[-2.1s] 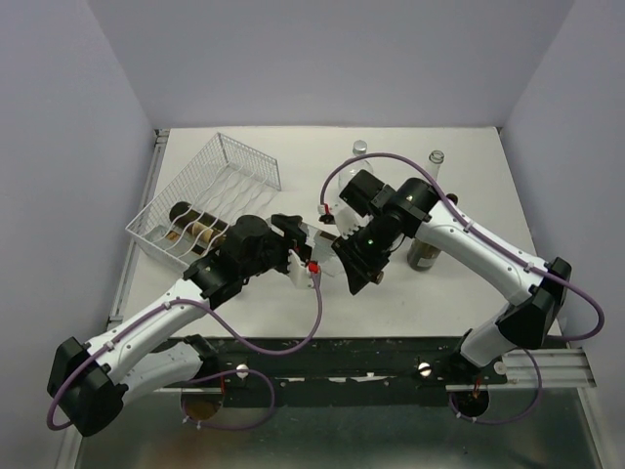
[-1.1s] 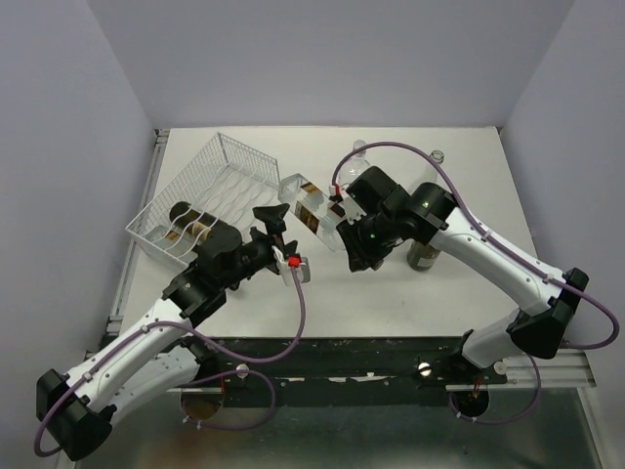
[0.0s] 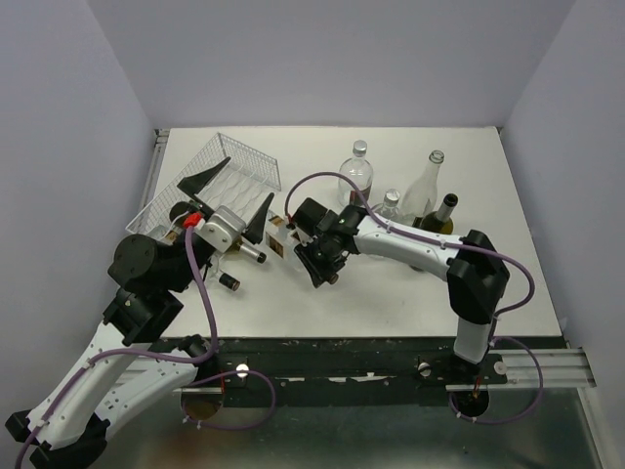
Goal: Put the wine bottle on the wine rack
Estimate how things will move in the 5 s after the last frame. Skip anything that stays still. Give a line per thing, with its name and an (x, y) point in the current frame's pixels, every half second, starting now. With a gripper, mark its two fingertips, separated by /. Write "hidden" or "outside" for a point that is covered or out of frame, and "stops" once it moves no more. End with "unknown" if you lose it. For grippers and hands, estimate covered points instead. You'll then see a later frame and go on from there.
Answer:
square clear bottle with black and gold label: (286, 241) (273, 231) (260, 221) (247, 210) (234, 200) (228, 196) stops
robot's left gripper: (233, 158)/(273, 191) (239, 165)/(276, 200) (240, 166)/(277, 202) (242, 162)/(279, 199) (240, 174)/(276, 211) (232, 192)/(267, 228) stops
robot's right gripper: (316, 284)/(323, 278) (301, 274)/(309, 268) (302, 269)/(308, 262) (287, 254)/(293, 247) (275, 241)/(280, 234) (267, 234)/(272, 227) (265, 232)/(270, 223) (254, 231)/(265, 217) (252, 224)/(272, 202) (285, 241)/(285, 241) (288, 229)/(288, 229)

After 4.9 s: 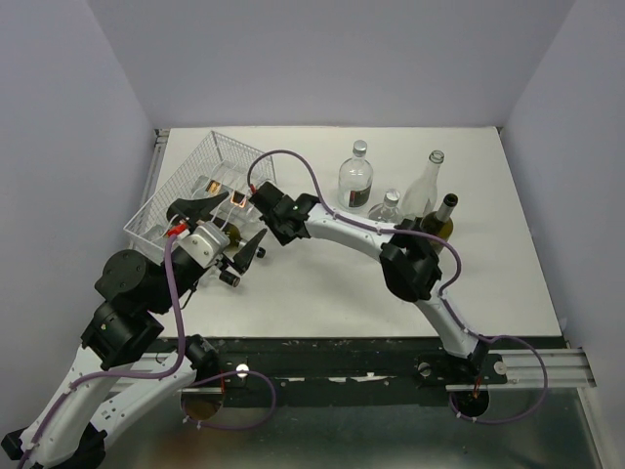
white wire wine rack: (202, 203) (202, 203) (202, 203) (202, 203) (202, 203) (202, 203) (202, 203) (205, 208) (207, 213) (205, 216) (204, 219)
square clear bottle with black and gold label: (225, 196) (225, 197) (229, 196) (238, 204) (238, 204) (238, 204) (238, 204) (241, 208) (243, 213) (240, 216) (237, 218)
dark wine bottle with tan label: (213, 230) (213, 230) (213, 230) (213, 230) (213, 230) (213, 230) (213, 230) (216, 234) (217, 239) (216, 243) (215, 246)
clear bottle with black cap: (189, 255) (189, 255) (189, 255) (189, 255) (189, 255) (189, 255) (189, 255) (192, 260) (193, 266) (191, 269) (189, 272)
robot's left gripper: (231, 193)/(267, 227) (231, 193)/(267, 226) (238, 188)/(273, 218) (238, 172)/(275, 193) (243, 166)/(270, 174) (257, 162)/(270, 166) (255, 183)/(264, 186) (260, 189)/(260, 189) (263, 197)/(263, 197) (249, 188)/(271, 198) (245, 141)/(275, 156)
robot's right gripper: (288, 235)/(288, 235) (283, 231)/(283, 231) (288, 214)/(288, 214) (322, 175)/(322, 175) (380, 171)/(392, 167) (406, 194)/(417, 190) (409, 195)/(421, 192) (410, 199)/(421, 197) (401, 206)/(419, 201) (377, 200)/(398, 193) (383, 203)/(405, 196)

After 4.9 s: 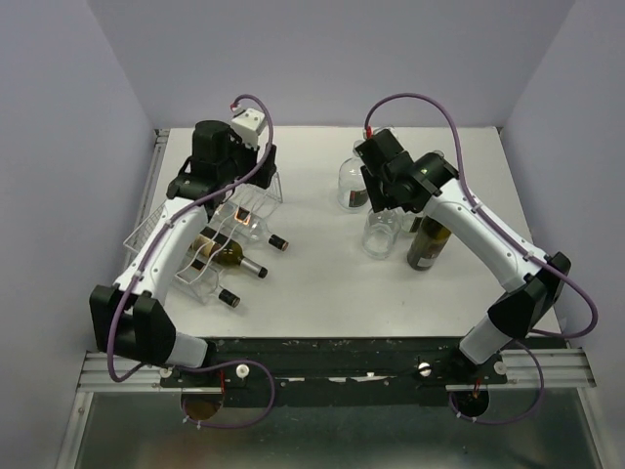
round clear bottle with silver cap: (382, 228) (382, 228) (377, 228) (358, 232) (339, 236) (338, 241) (332, 243) (326, 240) (323, 233) (323, 226) (318, 215)
robot's left gripper: (247, 154)/(275, 167) (236, 127)/(271, 147) (249, 147)/(278, 164) (301, 232)/(320, 251) (308, 239)/(326, 254) (305, 241)/(324, 254) (289, 210)/(314, 225) (274, 195)/(304, 210) (265, 197)/(295, 211) (253, 194)/(285, 207) (229, 176)/(267, 187)
robot's right gripper: (384, 200)/(405, 193) (383, 203)/(398, 199) (375, 206)/(387, 202) (347, 210)/(358, 211) (352, 224)/(361, 224) (354, 253)/(363, 249) (351, 283)/(360, 277) (346, 280)/(358, 272) (345, 271)/(354, 265) (346, 265)/(355, 260) (341, 252)/(350, 246)

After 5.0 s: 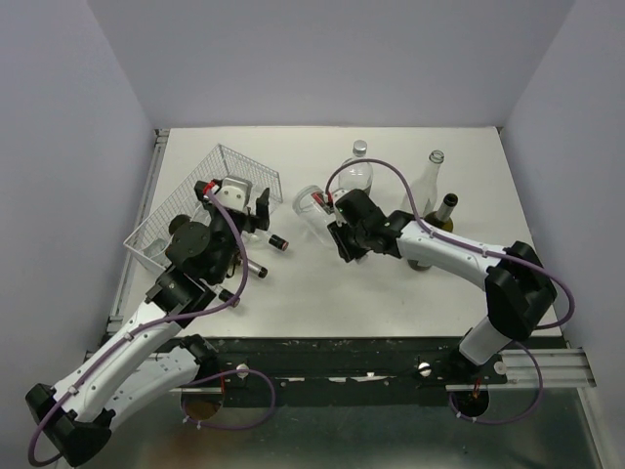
round clear bottle with silver cap: (318, 215) (297, 221) (289, 218) (280, 215) (275, 211) (269, 209) (263, 206) (260, 204) stops
robot's left gripper: (230, 176)/(267, 187) (209, 162)/(250, 166) (197, 184)/(234, 181) (196, 205)/(230, 200) (200, 236)/(232, 231) (200, 238)/(232, 231) (190, 223)/(222, 213) (152, 181)/(183, 168) (161, 166)/(189, 161) (178, 172)/(192, 170) (184, 171)/(193, 170)
robot's right gripper: (341, 252)/(350, 246) (324, 253)/(331, 246) (314, 248)/(321, 241) (310, 248)/(317, 241) (304, 241)/(310, 234) (297, 237)/(303, 229) (285, 231)/(291, 225) (284, 233)/(290, 227) (283, 233)/(289, 227) (284, 235)/(289, 230) (277, 236)/(282, 233)

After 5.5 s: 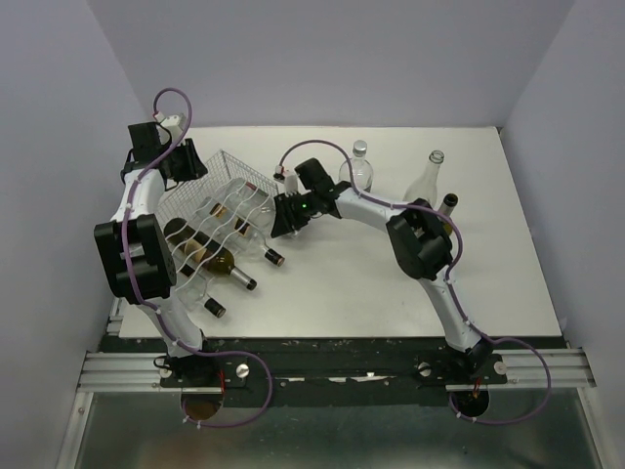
robot's left gripper: (200, 170)/(208, 170) (199, 170)/(207, 169) (198, 170)/(212, 168) (198, 170)/(211, 168) (199, 169)/(212, 167) (198, 169)/(211, 167) (198, 169)/(211, 167) (198, 169)/(211, 167) (182, 153)/(204, 145) (177, 128)/(206, 122) (256, 144)/(280, 151)
robot's right gripper: (272, 236)/(277, 233) (267, 228)/(281, 220) (286, 226)/(305, 214) (308, 241)/(310, 240) (291, 221)/(291, 221) (308, 227)/(308, 227) (295, 239)/(295, 239) (284, 228)/(284, 228) (299, 218)/(301, 217) (332, 196)/(360, 183) (431, 186)/(467, 182)

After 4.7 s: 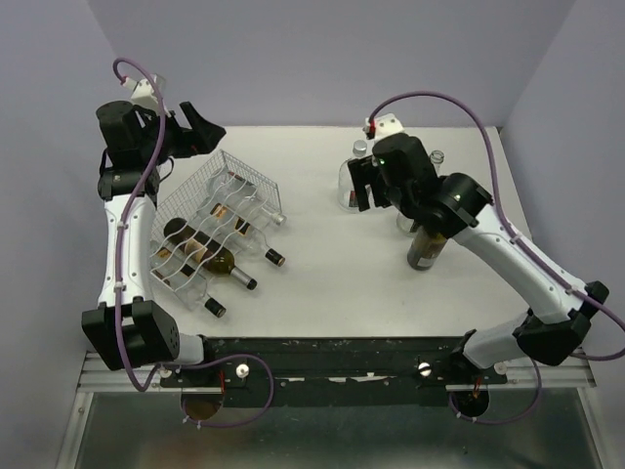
olive green wine bottle with brown label: (431, 237) (431, 237) (431, 237) (397, 235) (363, 233) (350, 229) (342, 225) (336, 222) (331, 218) (326, 218) (324, 220)
robot's left gripper: (196, 130)/(223, 129) (270, 151)/(294, 160) (285, 165)/(306, 175) (298, 175)/(318, 187) (323, 207)/(338, 229) (333, 226)/(340, 255) (333, 237)/(335, 265) (332, 230)/(336, 257) (316, 206)/(323, 240) (310, 192)/(312, 224) (313, 188)/(310, 216)
robot's right gripper: (362, 188)/(395, 176) (442, 196)/(473, 194) (437, 210)/(455, 211) (430, 206)/(441, 206) (388, 198)/(397, 197) (366, 196)/(373, 196) (362, 194)/(368, 192) (359, 190)/(372, 186) (371, 186)/(392, 181) (363, 211)/(380, 203) (353, 248)/(370, 238)

